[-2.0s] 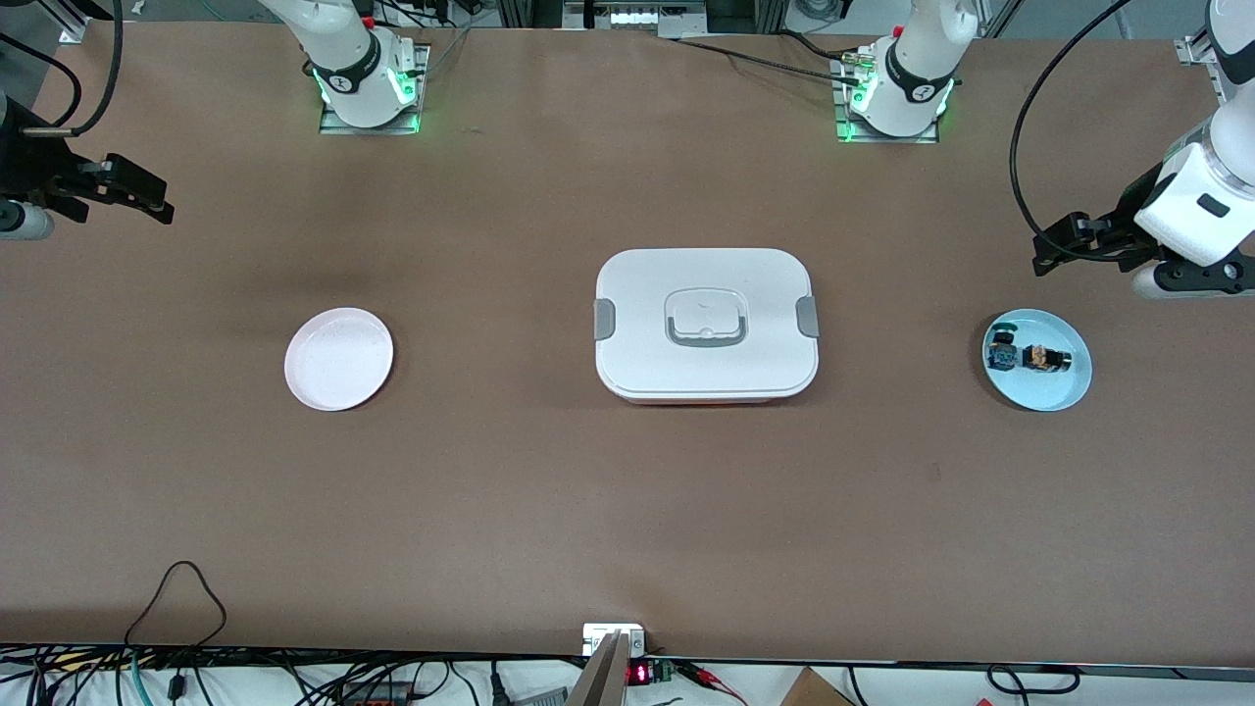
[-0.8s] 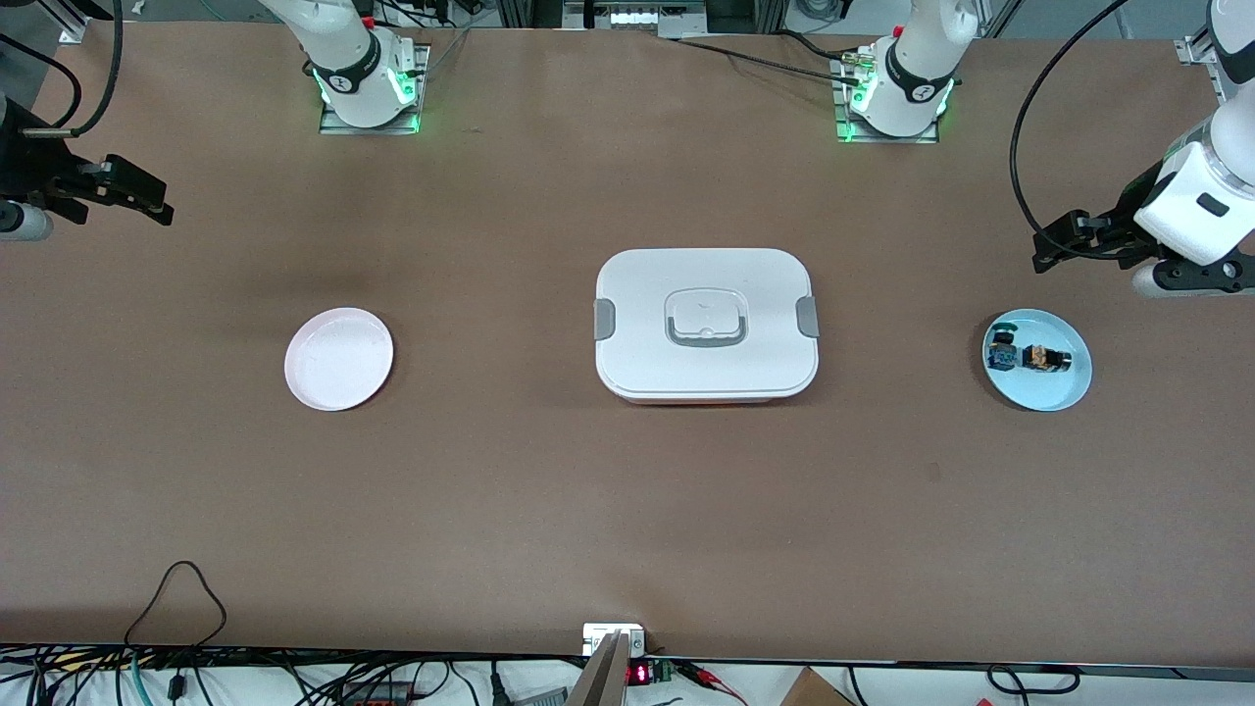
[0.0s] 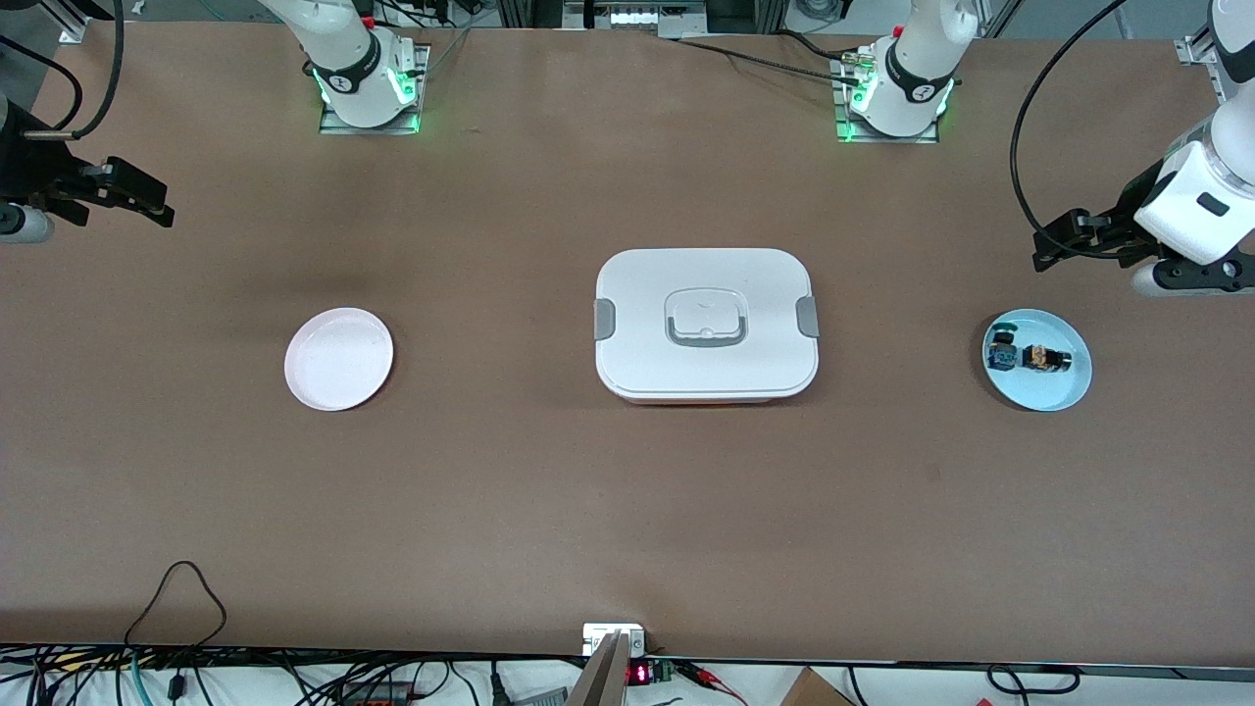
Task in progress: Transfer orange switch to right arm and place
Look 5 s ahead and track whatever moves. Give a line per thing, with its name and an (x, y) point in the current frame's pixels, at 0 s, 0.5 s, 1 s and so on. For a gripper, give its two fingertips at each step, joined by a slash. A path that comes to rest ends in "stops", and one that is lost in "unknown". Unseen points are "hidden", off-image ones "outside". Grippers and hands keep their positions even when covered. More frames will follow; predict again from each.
robot's left gripper: (1038, 264)/(1115, 261) (1037, 257)/(1114, 254) (1031, 254)/(1106, 250) (1060, 274)/(1129, 265) (1065, 315)/(1132, 315) (1050, 337)/(1110, 344) (1037, 348)/(1093, 360) (1028, 351)/(1081, 362) (1023, 348)/(1076, 360) (1020, 352)/(1072, 364) (1023, 355)/(1061, 364)

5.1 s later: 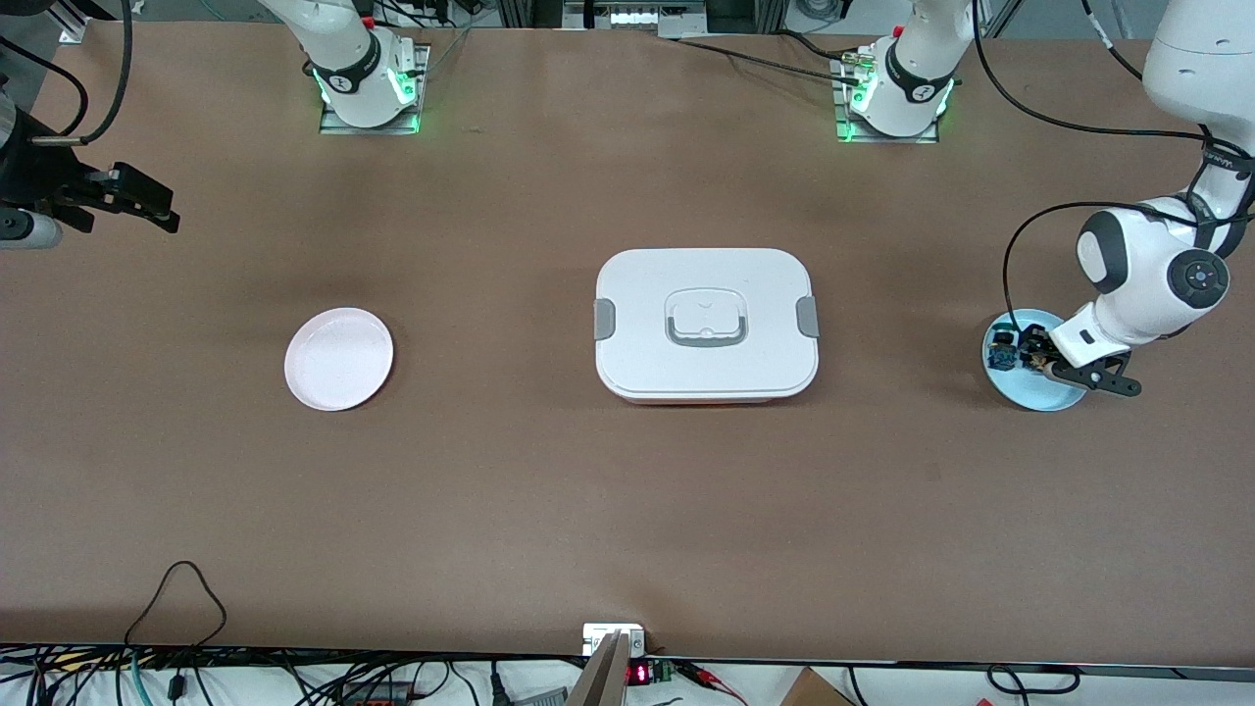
orange switch: (1047, 359) (1071, 350) (1073, 327) (1014, 297) (895, 289) (757, 256) (628, 241) (608, 237) stops
robot's left gripper: (1024, 356)/(1063, 366) (1071, 363)/(1115, 378) (1065, 312)/(1106, 334) (1003, 281)/(1027, 313) (887, 260)/(885, 307) (748, 221)/(738, 275) (621, 215)/(618, 271) (600, 211)/(597, 266) stops
robot's right gripper: (93, 225)/(172, 225) (92, 227)/(171, 228) (93, 228)/(172, 228) (92, 228)/(171, 228) (106, 229)/(183, 228) (229, 234)/(281, 218) (333, 243)/(366, 220) (437, 259)/(440, 247) (517, 267)/(516, 259) (563, 248)/(564, 239) (586, 234)/(583, 226)

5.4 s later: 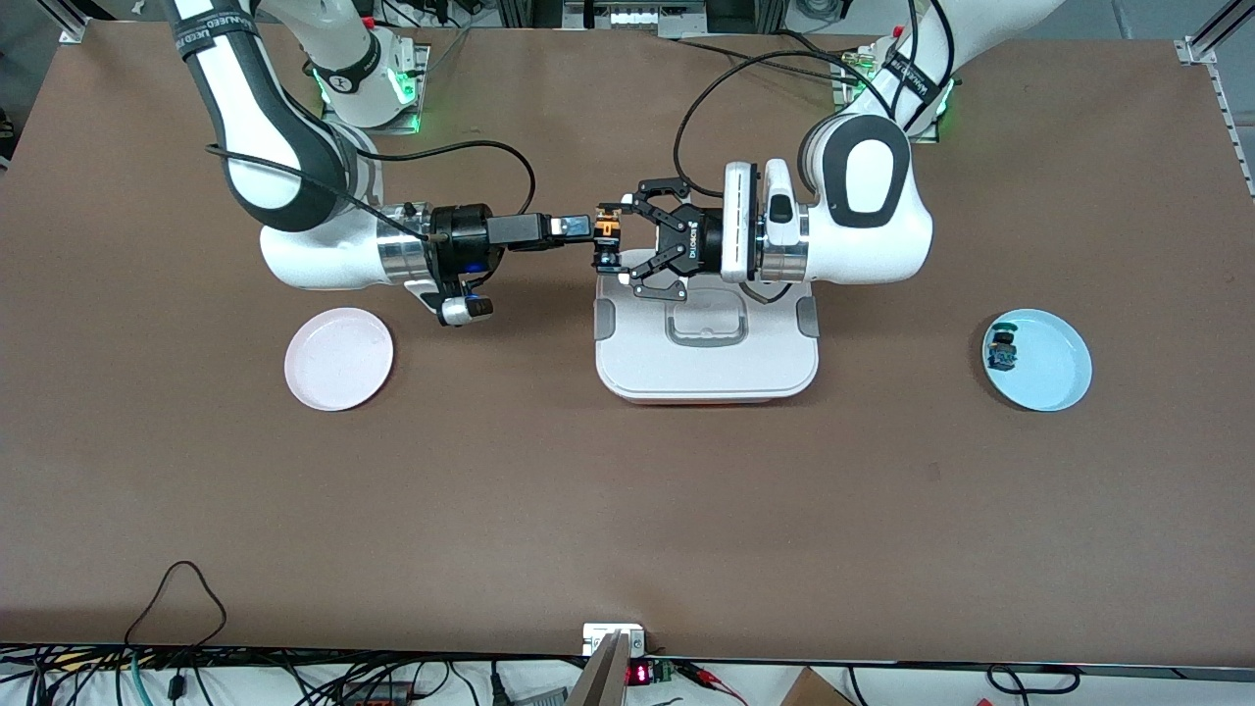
orange switch: (608, 239) (608, 239) (608, 239) (609, 239) (610, 240) (605, 244) (569, 261) (501, 282) (424, 296) (372, 307) (349, 324)
robot's left gripper: (600, 213)/(597, 268) (600, 213)/(597, 268) (600, 213)/(597, 268) (600, 214)/(598, 269) (608, 207)/(605, 280) (617, 206)/(613, 279) (673, 197)/(662, 269) (737, 176)/(741, 244) (837, 159)/(876, 215) (940, 202)/(1009, 238) (1024, 254)/(1109, 265)
robot's right gripper: (595, 231)/(591, 225) (603, 233)/(601, 227) (610, 232)/(609, 229) (610, 233)/(610, 230) (611, 232)/(611, 229) (610, 234)/(609, 230) (573, 260)/(572, 254) (500, 285)/(507, 276) (414, 296)/(426, 281) (336, 313)/(350, 294) (304, 346)/(314, 323)

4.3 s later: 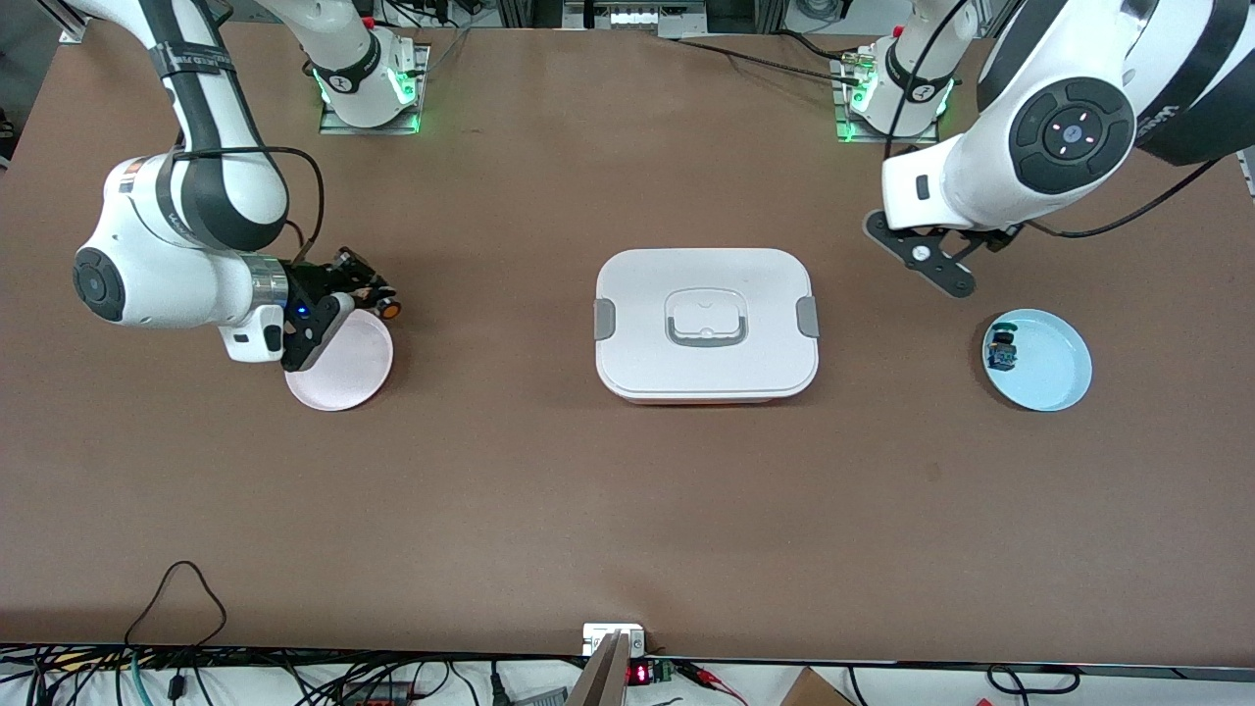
orange switch: (382, 300) (359, 317) (335, 333) (327, 343) (332, 352) stops
robot's left gripper: (901, 184)/(959, 228) (997, 234)/(1079, 255) (1037, 251)/(1121, 260) (1027, 246)/(1109, 252) stops
robot's right gripper: (370, 301)/(383, 283) (311, 329)/(323, 307) (310, 351)/(317, 329) (309, 353)/(313, 332) (317, 366)/(320, 345) (320, 373)/(325, 340) (291, 381)/(302, 329) (234, 378)/(260, 318) (192, 342)/(246, 291) (194, 296)/(262, 277) (114, 259)/(186, 259)

